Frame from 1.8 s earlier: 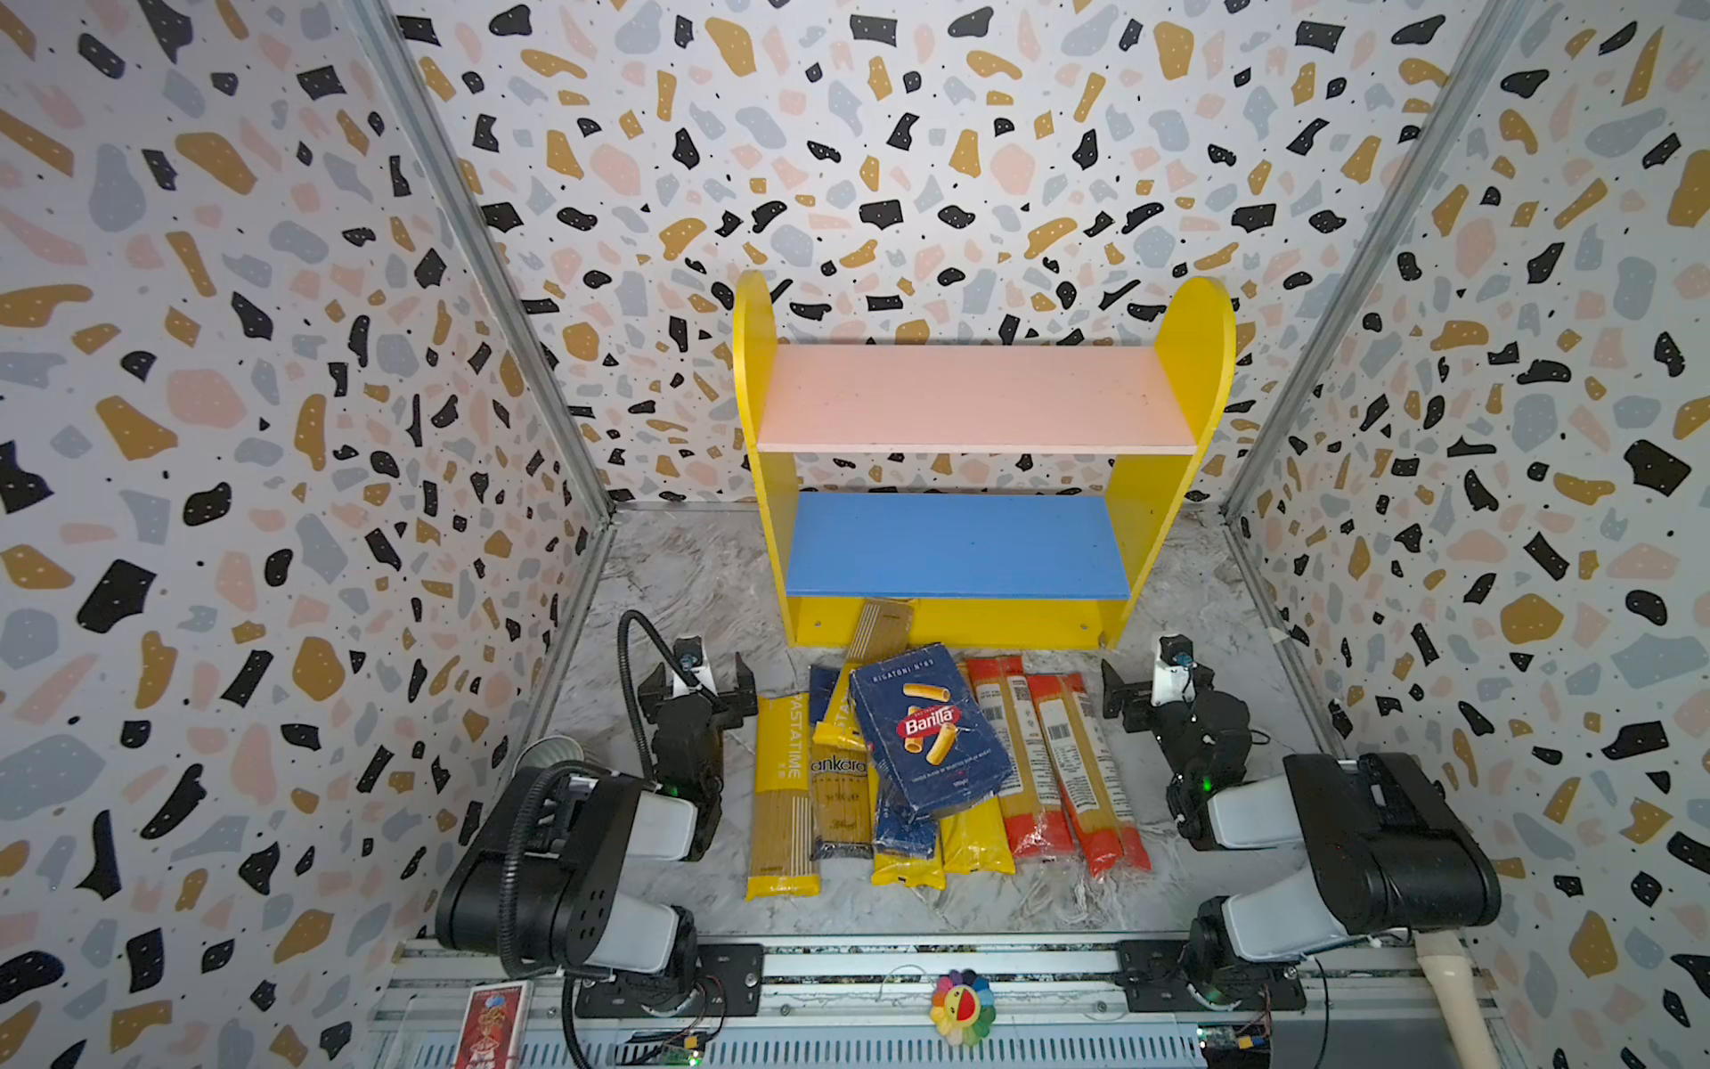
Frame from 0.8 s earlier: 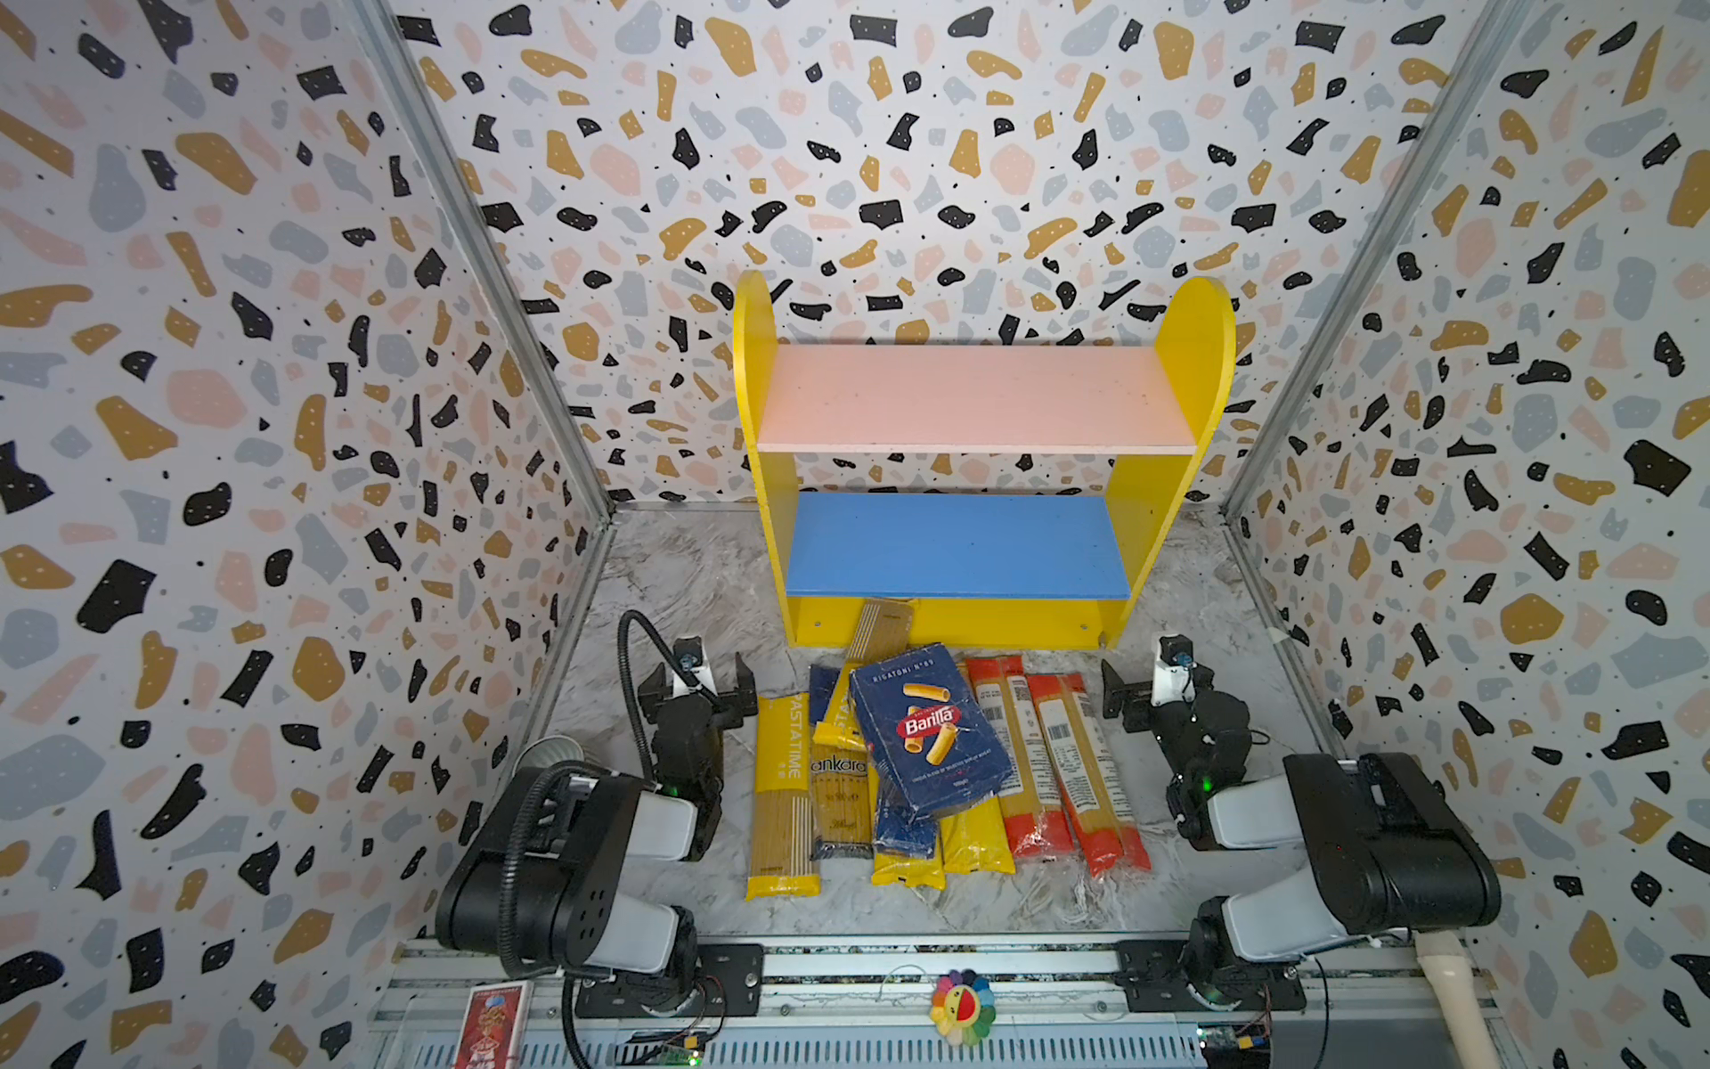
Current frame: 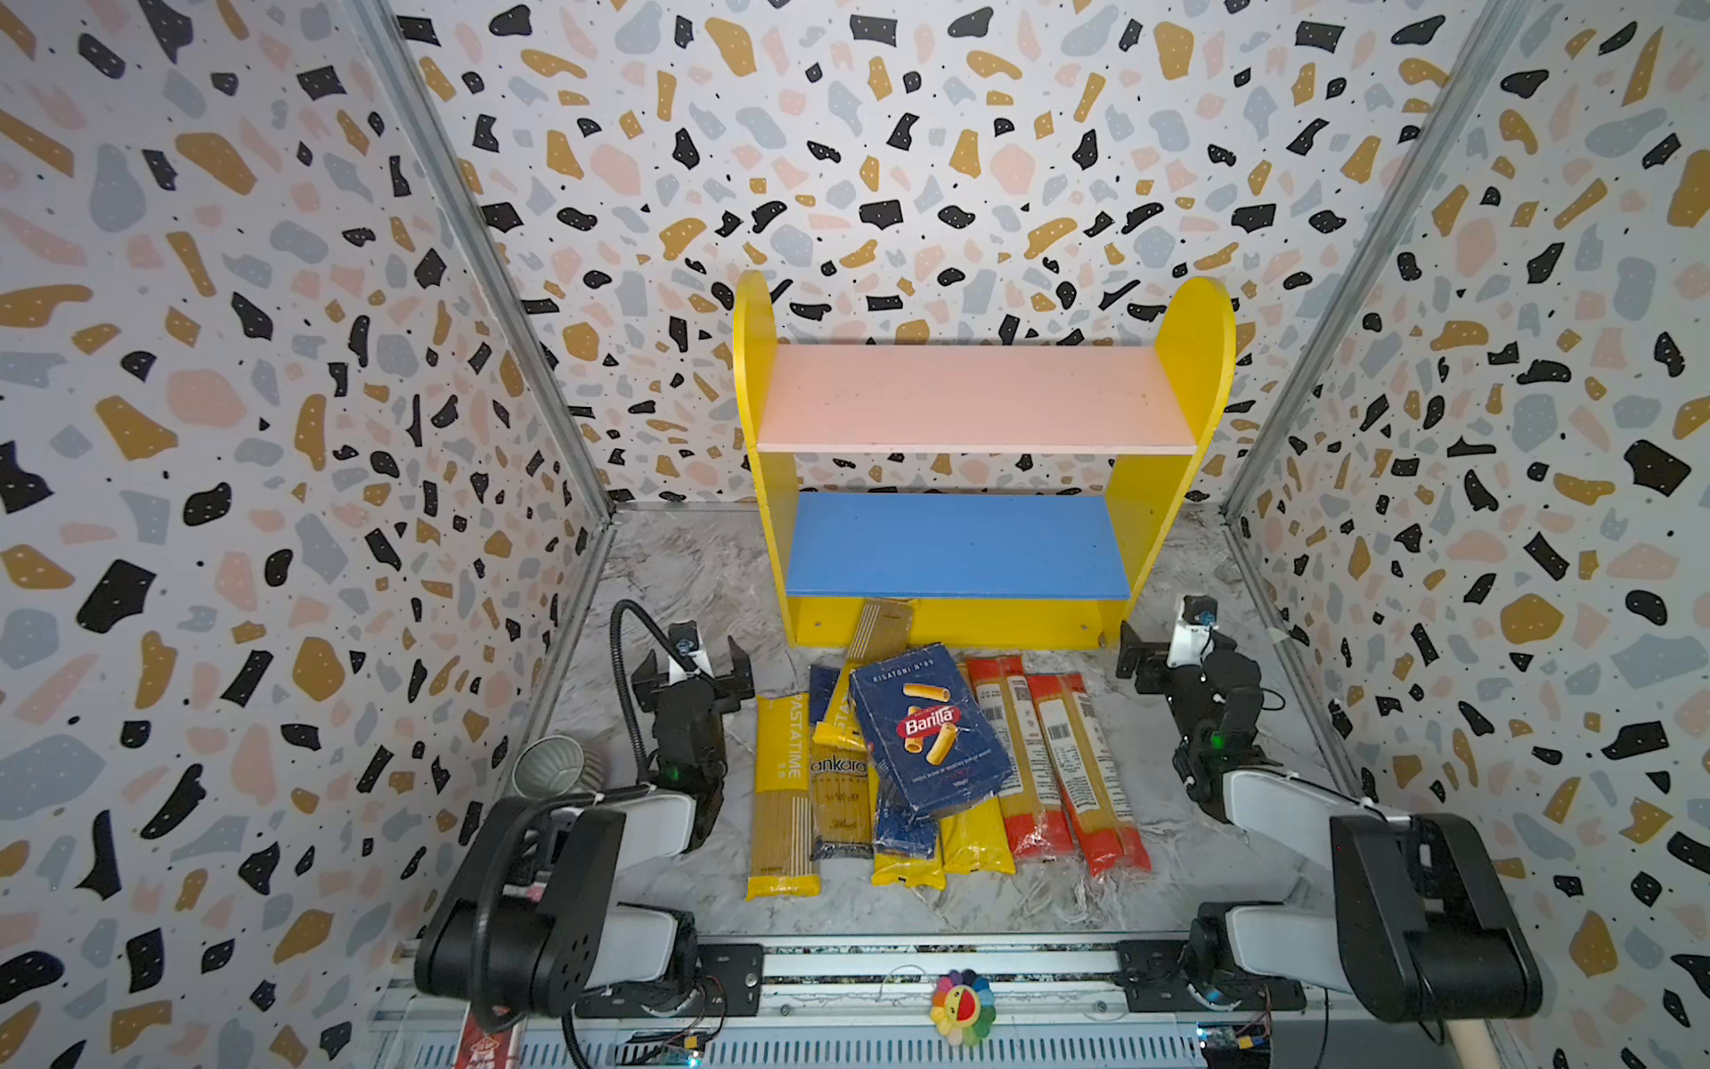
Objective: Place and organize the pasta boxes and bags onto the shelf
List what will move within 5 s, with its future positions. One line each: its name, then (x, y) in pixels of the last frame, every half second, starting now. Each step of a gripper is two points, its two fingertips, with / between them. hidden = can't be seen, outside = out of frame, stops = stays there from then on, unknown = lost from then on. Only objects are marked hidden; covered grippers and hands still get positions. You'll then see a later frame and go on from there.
robot's left gripper: (658, 653)/(730, 642) (703, 609)/(777, 592) (727, 674)/(794, 657) (789, 719)/(858, 715) (797, 708)/(867, 698) (819, 731)/(886, 722) (830, 737)/(896, 729) (858, 725)/(923, 719) (857, 720)/(924, 716) (794, 700)/(864, 690) (773, 731)/(845, 720)
robot's right gripper: (1124, 625)/(1191, 627) (1106, 624)/(1170, 636) (1054, 679)/(1104, 679) (1005, 735)/(1044, 732) (978, 760)/(1011, 756) (953, 771)/(980, 768) (948, 767)/(969, 768) (946, 766)/(965, 770) (948, 764)/(960, 768) (948, 757)/(957, 764) (960, 748)/(966, 757)

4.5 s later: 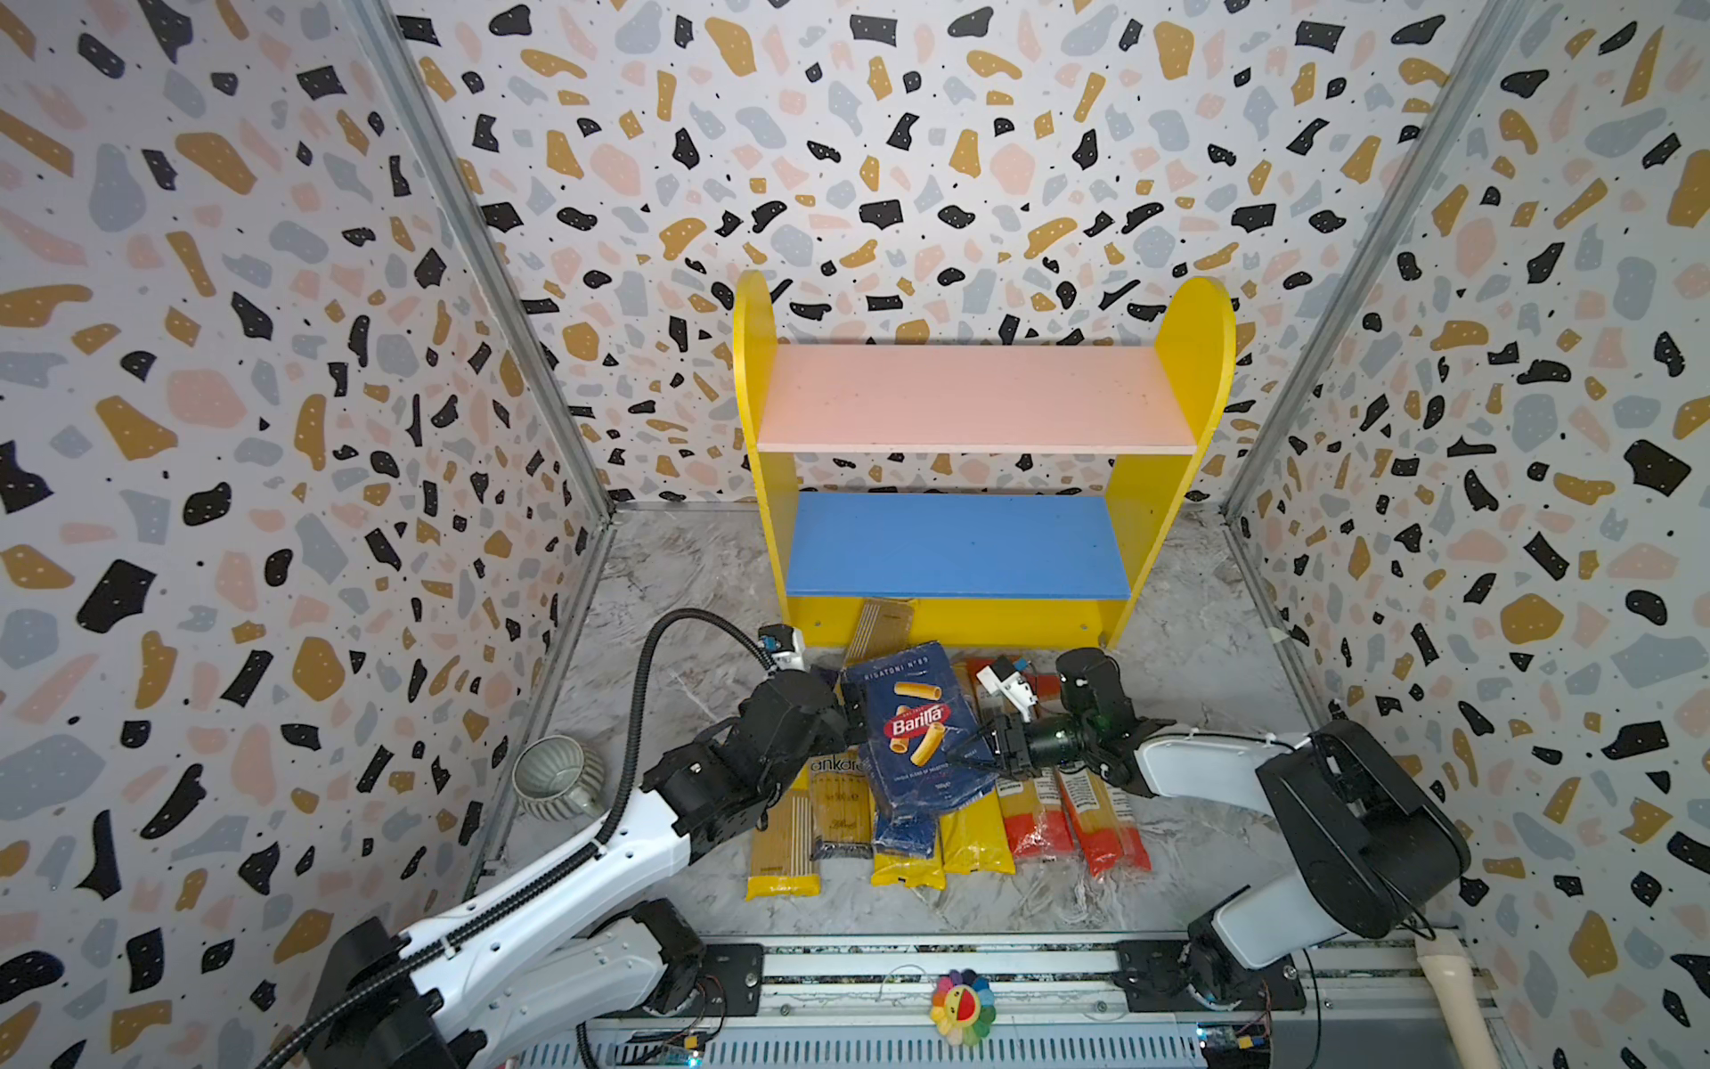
large blue Barilla rigatoni box: (922, 730) (930, 722) (939, 674) (932, 575) (920, 435) (935, 319) (926, 332) (893, 354) (858, 382) stops
robot's left gripper: (794, 700)/(864, 690) (773, 731)/(845, 720) (738, 720)/(813, 707) (731, 723)/(808, 710) (755, 704)/(831, 700) (776, 690)/(851, 689) (783, 688)/(857, 688) (785, 688)/(859, 688) (781, 691)/(855, 691) (778, 689)/(852, 689) (789, 634)/(868, 633)
robot's right gripper: (948, 757)/(957, 764) (960, 748)/(966, 757) (973, 719)/(979, 725) (975, 629)/(982, 634) (948, 473)/(960, 482) (962, 353)/(969, 370) (952, 365)/(961, 383) (922, 372)/(933, 393) (901, 367)/(919, 393) (888, 390)/(917, 415) (923, 410)/(954, 425)

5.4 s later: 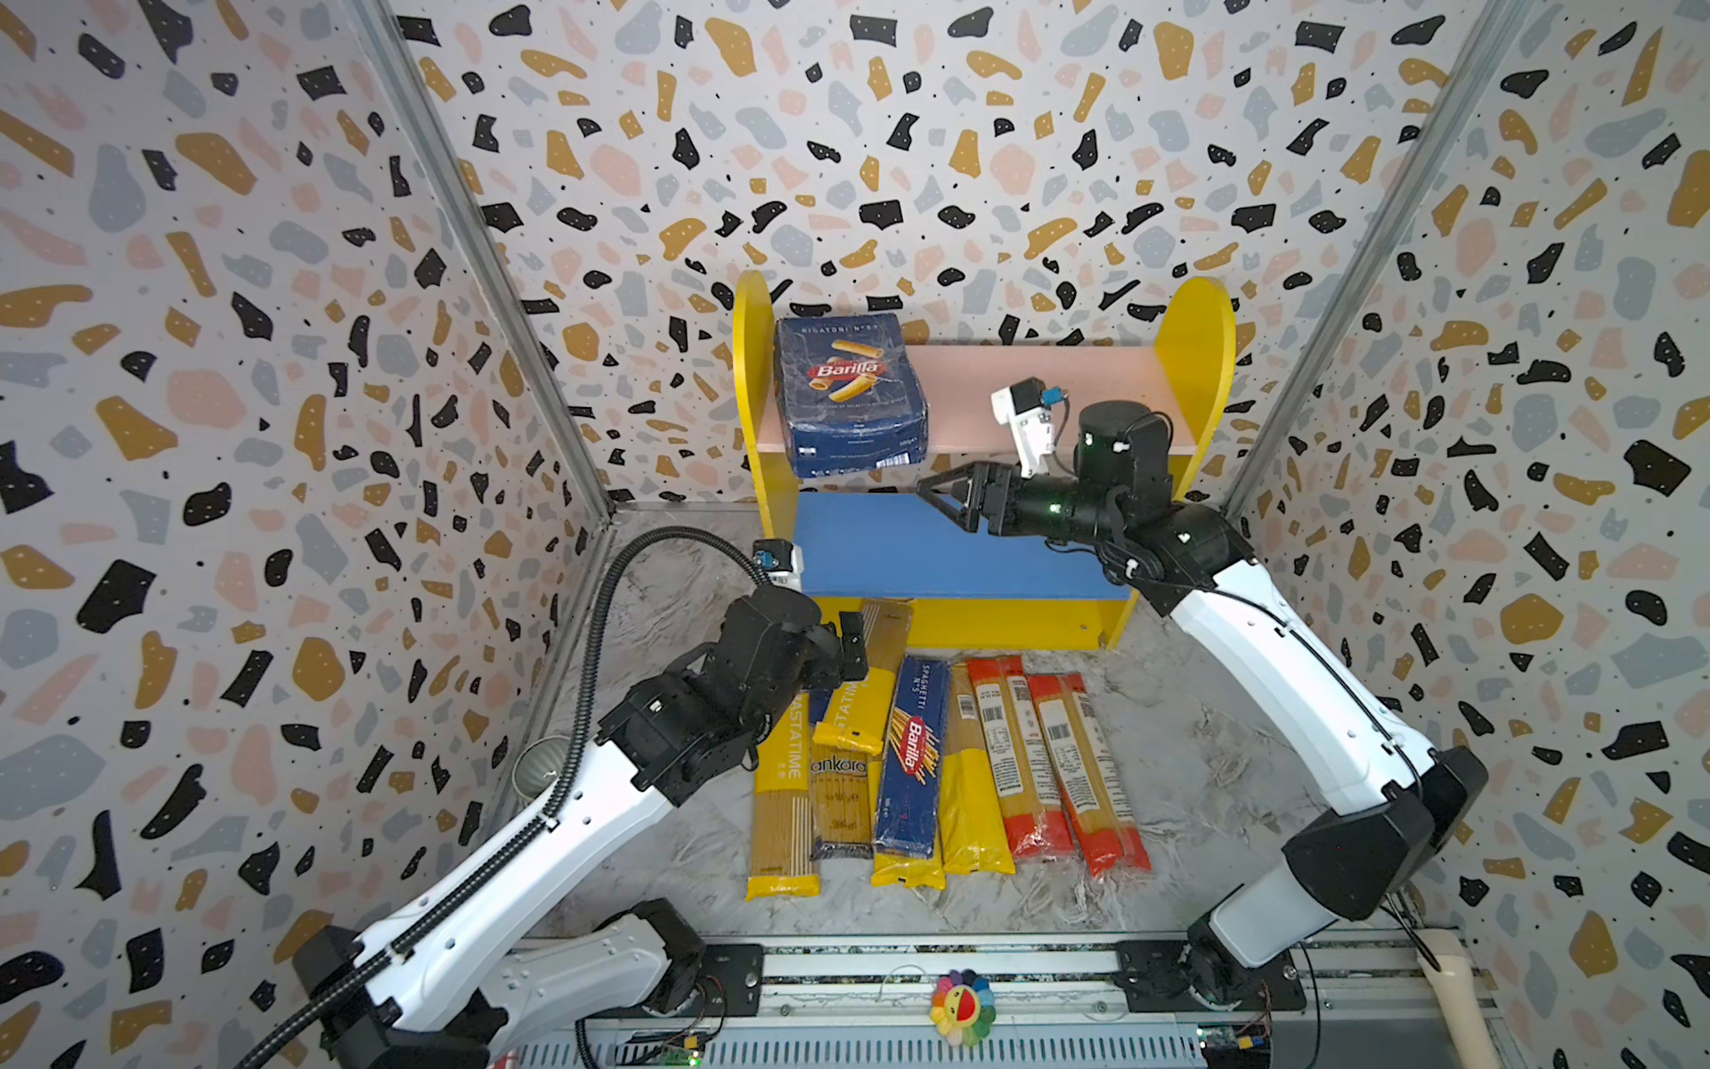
narrow blue Barilla spaghetti box: (911, 756) (911, 756) (911, 756) (909, 756) (906, 754) (906, 754) (904, 752) (901, 749) (900, 748) (909, 754) (947, 747)
robot's left gripper: (780, 622)/(860, 619) (765, 710)/(841, 708) (786, 782)/(851, 776) (785, 798)/(849, 791) (781, 809)/(841, 803) (794, 812)/(846, 808) (818, 804)/(858, 803) (827, 805)/(863, 806) (837, 810)/(873, 813) (838, 794)/(885, 797) (779, 766)/(854, 766)
robot's right gripper: (916, 490)/(948, 493) (948, 717)/(1003, 705) (944, 821)/(980, 815) (903, 840)/(943, 835) (878, 817)/(915, 819) (893, 807)/(915, 812) (890, 798)/(908, 805) (882, 793)/(899, 802) (874, 794)/(888, 801) (890, 808)/(899, 813) (919, 812)/(926, 816)

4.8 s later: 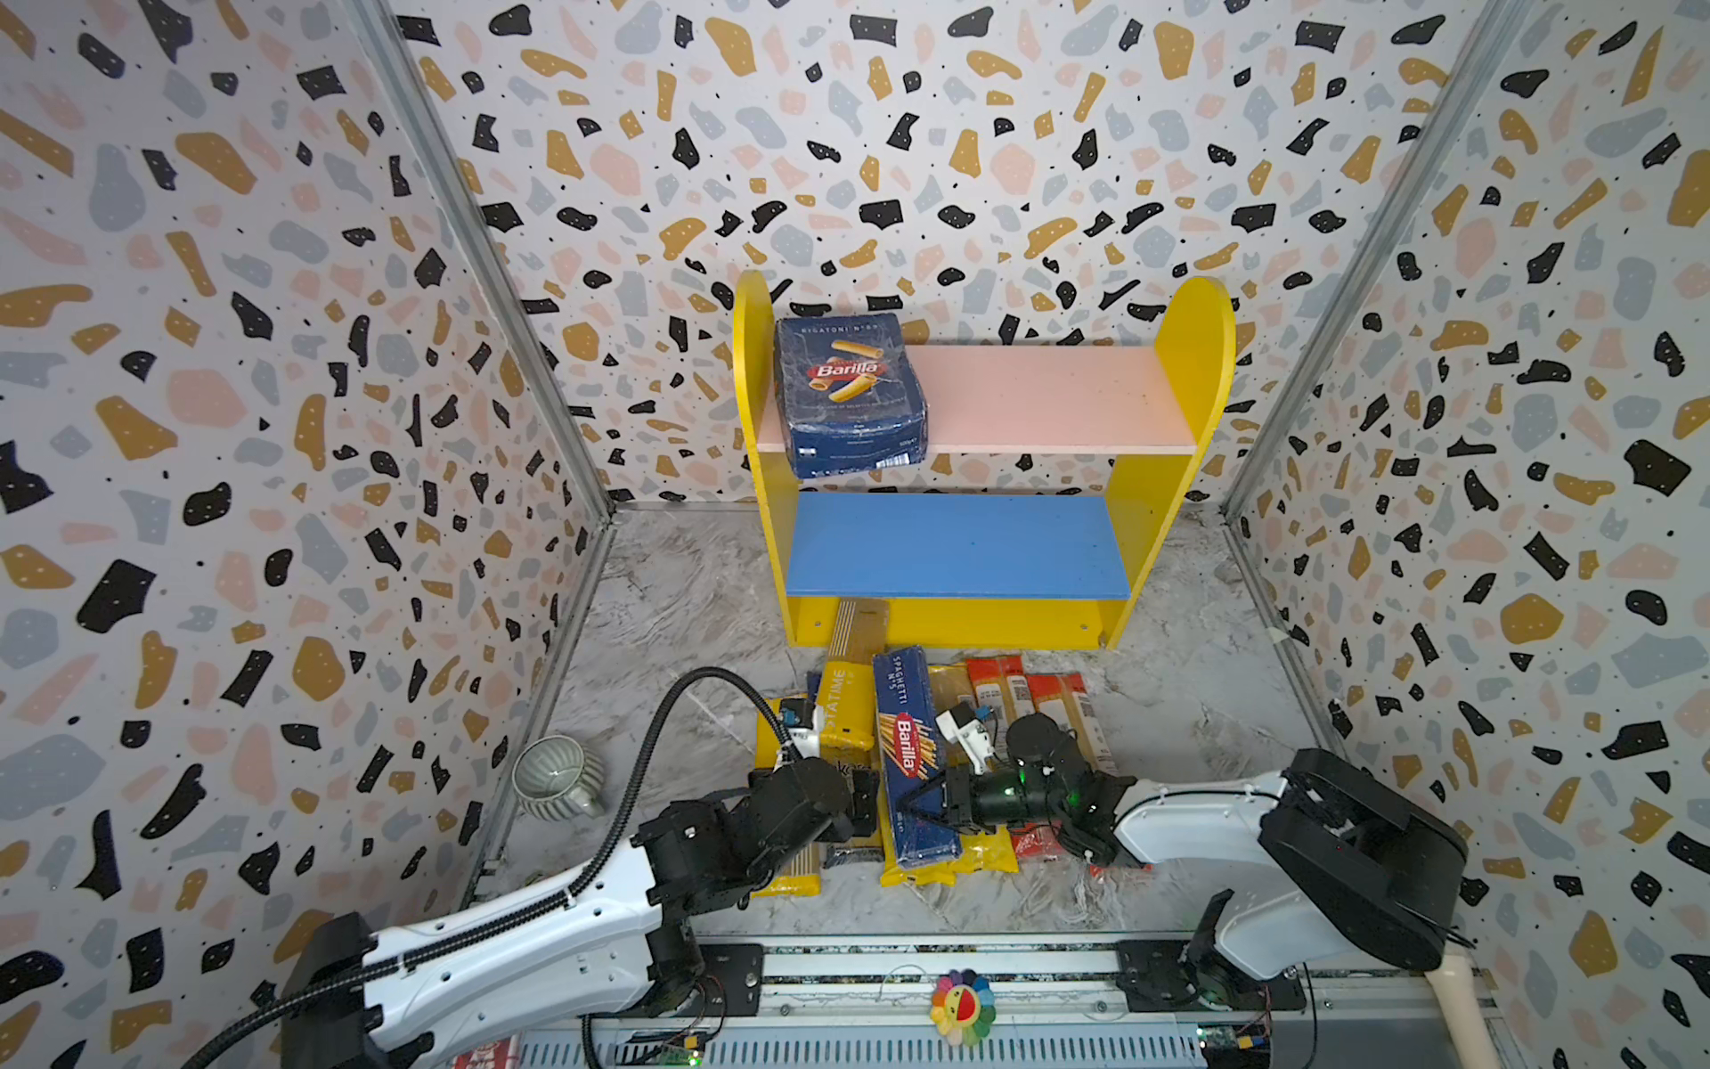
narrow blue Barilla spaghetti box: (914, 756) (984, 735) (1027, 647) (1039, 450) (1024, 376) (980, 389) (972, 400) (967, 401) (950, 401) (939, 401) (932, 401)
robot's left gripper: (806, 776)/(877, 778) (776, 758)/(851, 757) (808, 734)/(885, 735) (832, 712)/(909, 717) (839, 693)/(918, 704) (839, 698)/(917, 712) (829, 698)/(907, 712) (831, 699)/(908, 713) (818, 703)/(895, 716) (808, 708)/(885, 721) (795, 711)/(872, 723)
robot's right gripper: (898, 805)/(906, 809) (964, 815)/(971, 816) (1018, 753)/(1025, 752) (1026, 484)/(1036, 489) (1002, 399)/(1008, 409) (953, 401)/(972, 426) (976, 391)/(1016, 417) (983, 398)/(1018, 413) (944, 396)/(977, 408) (915, 394)/(951, 405) (964, 400)/(1025, 407)

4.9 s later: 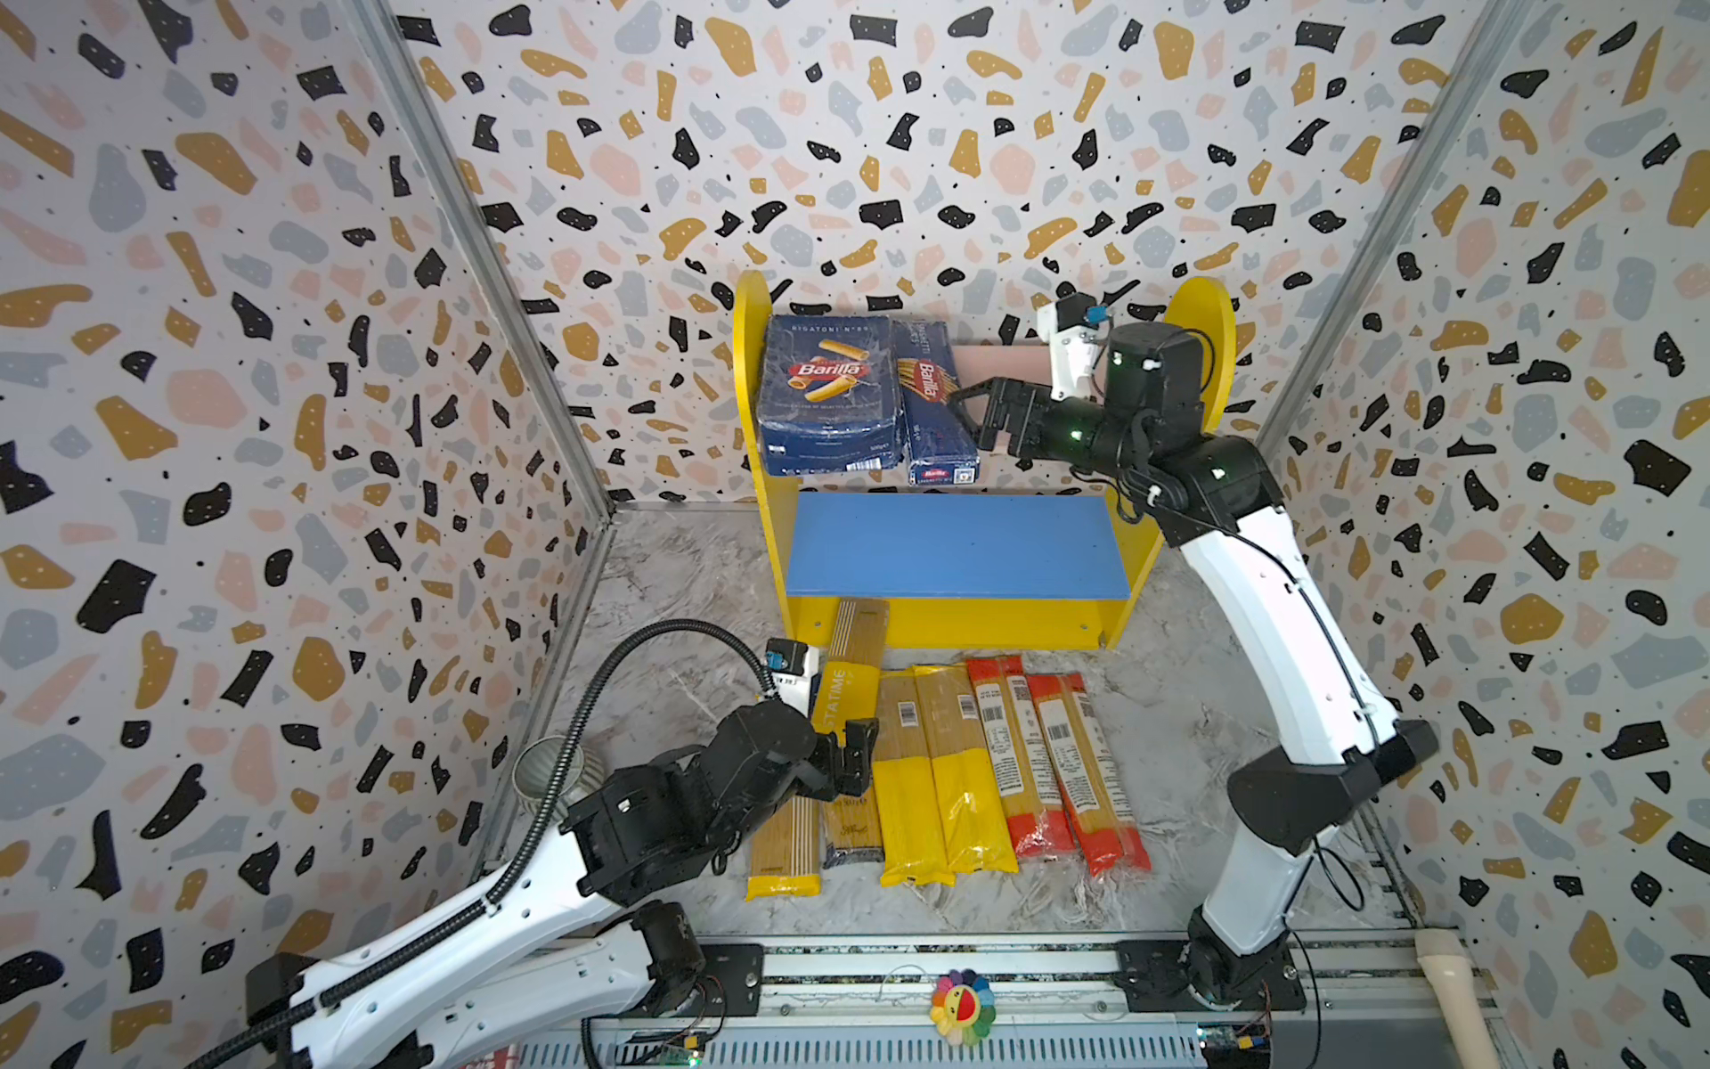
red spaghetti bag: (1085, 770) (1085, 770) (1085, 770) (1085, 770) (1083, 761) (1074, 764) (1069, 767) (1073, 748) (1073, 646) (1072, 490) (1030, 400)
robot's left gripper: (799, 712)/(875, 724) (788, 723)/(864, 733) (826, 739)/(899, 750) (834, 744)/(905, 759) (838, 752)/(907, 769) (826, 752)/(896, 767) (812, 743)/(884, 754) (808, 732)/(883, 741) (825, 715)/(901, 724) (840, 706)/(915, 718) (839, 704)/(914, 717)
robot's right gripper: (949, 399)/(1007, 407) (1031, 611)/(1099, 609) (1069, 759)/(1141, 771) (1067, 802)/(1137, 819) (1067, 790)/(1102, 796) (1052, 793)/(1074, 798) (1055, 803)/(1071, 809) (1049, 802)/(1059, 808) (1080, 737)/(1087, 740) (1069, 580)/(1079, 583) (1006, 412)/(1021, 414)

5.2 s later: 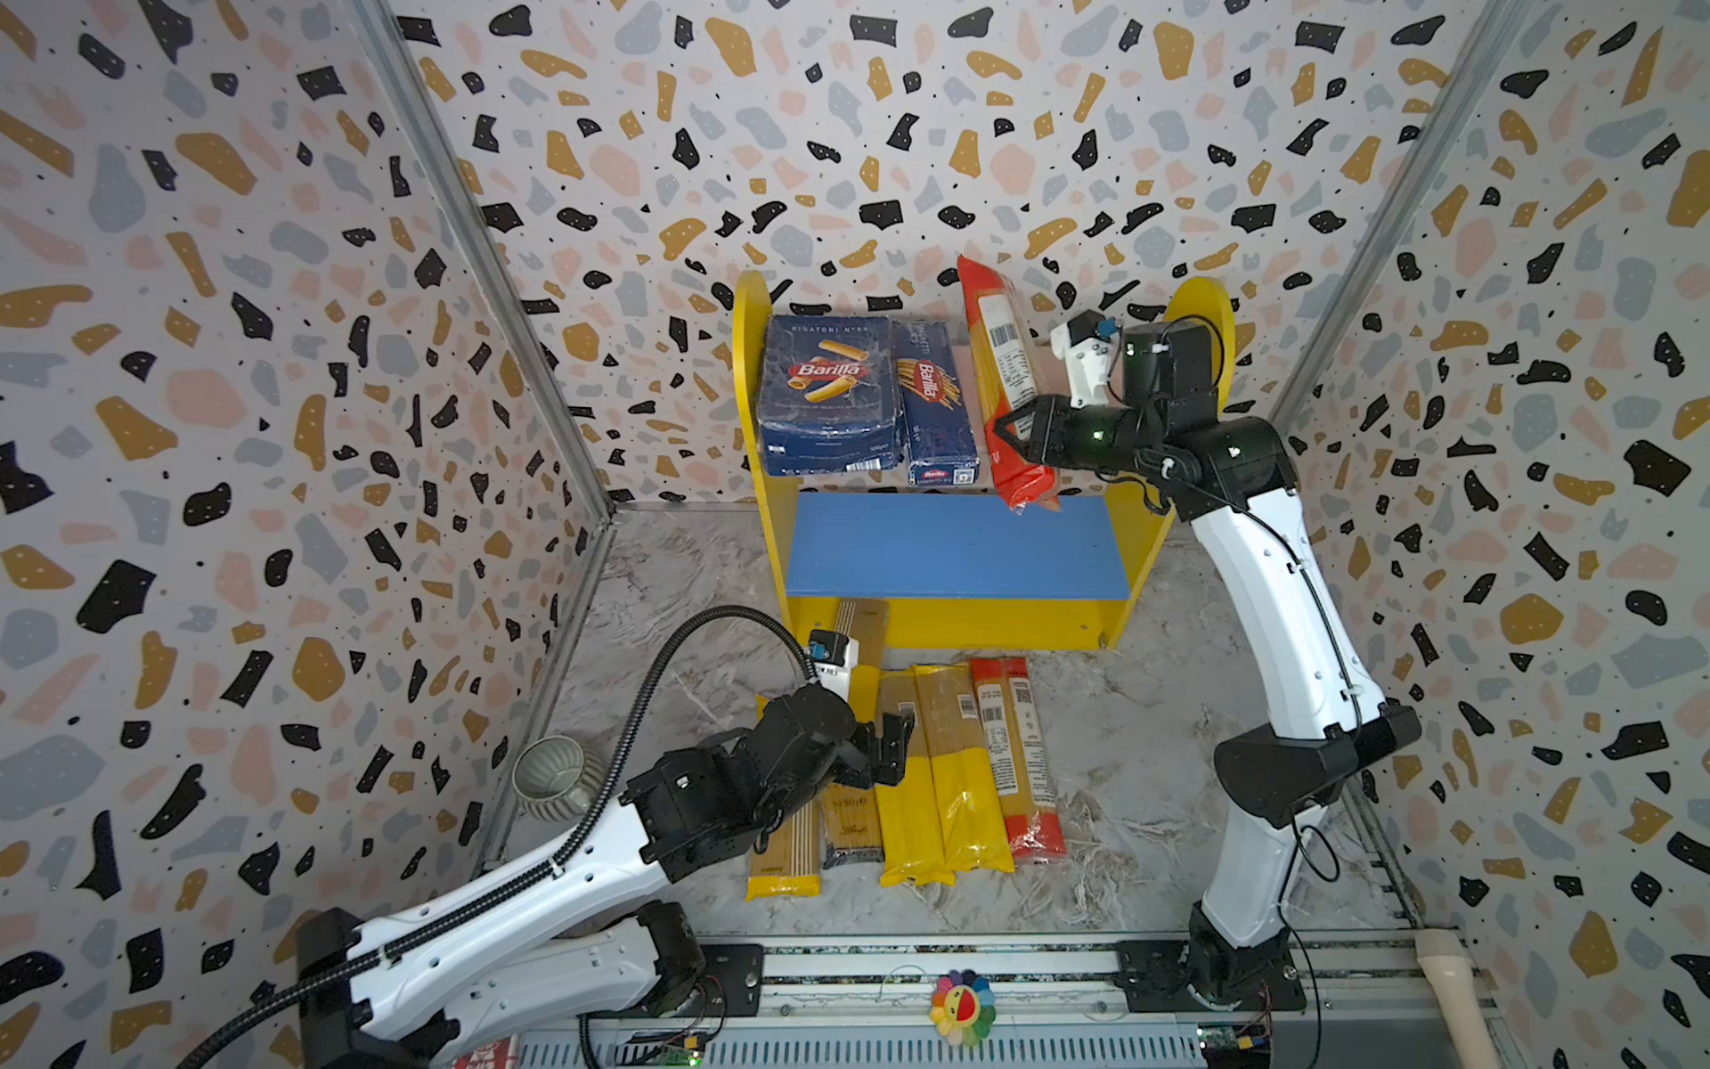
dark-trimmed Ankara spaghetti bag: (844, 770) (844, 770) (844, 770) (844, 770) (844, 770) (844, 770) (844, 770) (842, 767) (844, 793) (844, 806) (844, 807)
robot's left gripper: (837, 706)/(912, 719) (831, 712)/(905, 726) (814, 712)/(889, 724) (775, 756)/(847, 759) (777, 741)/(849, 734) (816, 690)/(883, 689) (813, 697)/(877, 698) (828, 690)/(882, 689) (834, 711)/(865, 710) (829, 735)/(861, 735) (839, 734)/(870, 735)
robot's right gripper: (996, 423)/(1011, 426) (998, 385)/(1035, 391) (1058, 383)/(1107, 387) (1046, 676)/(1090, 674) (974, 748)/(1017, 743) (994, 712)/(1036, 711) (1017, 708)/(1055, 710) (1021, 711)/(1059, 713) stops

